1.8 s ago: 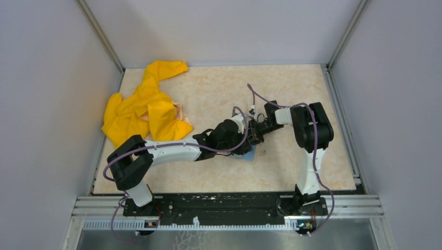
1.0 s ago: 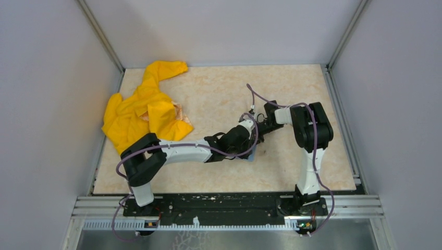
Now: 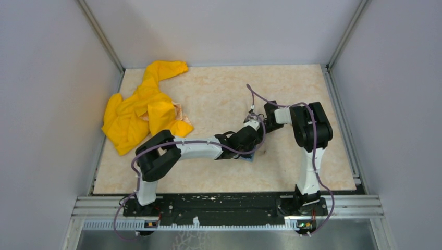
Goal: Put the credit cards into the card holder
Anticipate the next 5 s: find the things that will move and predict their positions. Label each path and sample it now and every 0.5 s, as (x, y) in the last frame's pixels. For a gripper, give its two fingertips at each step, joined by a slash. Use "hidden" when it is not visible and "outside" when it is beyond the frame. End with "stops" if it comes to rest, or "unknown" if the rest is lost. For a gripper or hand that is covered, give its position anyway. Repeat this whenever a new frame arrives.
robot's left gripper: (250, 151)/(251, 152) (244, 148)/(250, 150) (241, 147)/(248, 150) (238, 142)/(247, 145) (218, 136)/(235, 143) (216, 140)/(231, 148) (216, 140)/(231, 147) (218, 141)/(232, 148) stops
robot's right gripper: (240, 146)/(241, 147) (240, 146)/(241, 147) (240, 141)/(243, 145) (251, 130)/(255, 130) (255, 133)/(261, 119) (289, 121)/(304, 116) (303, 123)/(316, 128) (304, 123)/(314, 133) (307, 120)/(314, 129) stops

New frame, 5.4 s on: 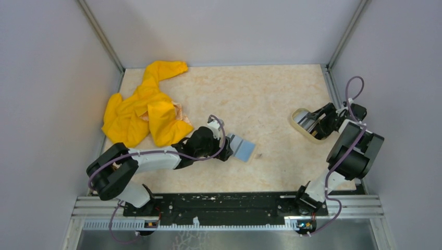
black credit card: (318, 132) (318, 132) (318, 132) (318, 132) (319, 131) (321, 131) (322, 129) (314, 122) (286, 120) (257, 126) (245, 137)
robot's left gripper: (218, 145)/(232, 151) (220, 145)/(234, 151) (220, 146)/(234, 151) (220, 145)/(234, 151) (220, 145)/(234, 150) (220, 143)/(234, 149) (220, 142)/(233, 149) (223, 143)/(234, 150) (221, 153)/(228, 158) (221, 147)/(226, 154) (230, 140)/(234, 146)
robot's right gripper: (307, 116)/(313, 127) (307, 114)/(312, 124) (312, 118)/(315, 126) (316, 123)/(317, 126) (318, 129)/(318, 129) (327, 129)/(327, 129) (328, 126)/(328, 126) (322, 120)/(322, 120) (290, 115)/(290, 115) (261, 122)/(261, 122) (246, 135)/(246, 135)

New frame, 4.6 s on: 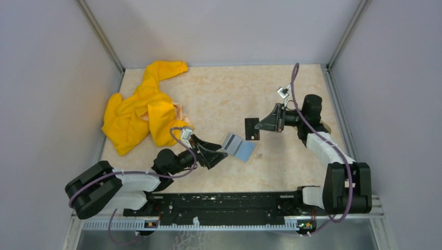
black credit card: (252, 128) (243, 139) (241, 140) (241, 143) (231, 144) (223, 146) (218, 149) (216, 151) (227, 145) (236, 142) (238, 140)
robot's left gripper: (221, 146)/(227, 153) (233, 138)/(236, 143) (241, 140)/(241, 140) (238, 140)/(238, 140) (230, 144)/(230, 144) (213, 140)/(213, 140) (209, 147)/(209, 147) (213, 148)/(213, 148) (224, 140)/(224, 140) (234, 138)/(234, 138) (235, 135)/(235, 135)
robot's right gripper: (254, 126)/(254, 126) (245, 136)/(245, 136) (243, 138)/(243, 138) (243, 141)/(243, 141) (243, 141)/(245, 136) (257, 160)/(257, 149) (259, 161)/(259, 157) (265, 149)/(265, 149) (261, 130)/(263, 116) (250, 136)/(252, 129) (251, 138)/(253, 136)

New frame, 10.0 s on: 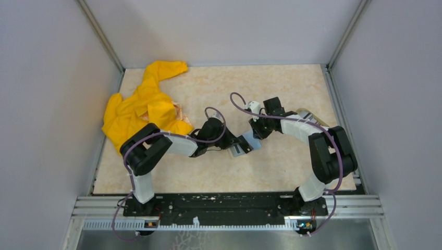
robot's left gripper: (240, 141)/(240, 141) (240, 141)/(240, 141) (241, 140)/(241, 140) (242, 140)/(242, 140) (243, 140)/(243, 140) (244, 140)/(244, 139) (243, 140)/(244, 139) (242, 139)/(243, 139) (241, 139)/(242, 139) (234, 131)/(235, 131) (205, 138)/(217, 141)
robot's right gripper: (254, 136)/(255, 135) (254, 135)/(256, 134) (254, 135)/(256, 134) (254, 135)/(256, 134) (245, 137)/(245, 135) (235, 147)/(235, 147) (240, 146)/(240, 146) (244, 143)/(244, 143) (249, 143)/(249, 143) (251, 138)/(254, 134) (253, 143)/(258, 139)

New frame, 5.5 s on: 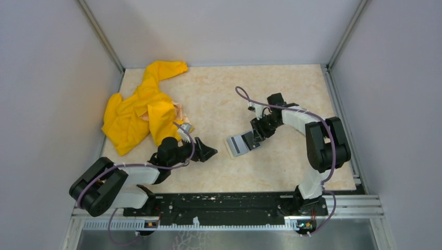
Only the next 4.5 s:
black credit card: (251, 140) (249, 140) (246, 140) (245, 141) (244, 141) (242, 142) (240, 144) stops
robot's left gripper: (208, 148)/(217, 150) (212, 152)/(219, 154) (215, 153)/(221, 154) (218, 153)/(224, 154) (225, 148)/(229, 148) (229, 143)/(233, 143) (231, 143)/(234, 143) (231, 140)/(233, 140) (225, 145)/(230, 145) (225, 147)/(230, 147)
robot's right gripper: (254, 142)/(258, 139) (252, 139)/(253, 138) (247, 139)/(249, 139) (246, 140)/(248, 140) (246, 141)/(247, 140) (242, 146)/(243, 146) (239, 149)/(241, 148) (246, 139)/(247, 139) (245, 143)/(246, 143) (240, 147)/(240, 147)

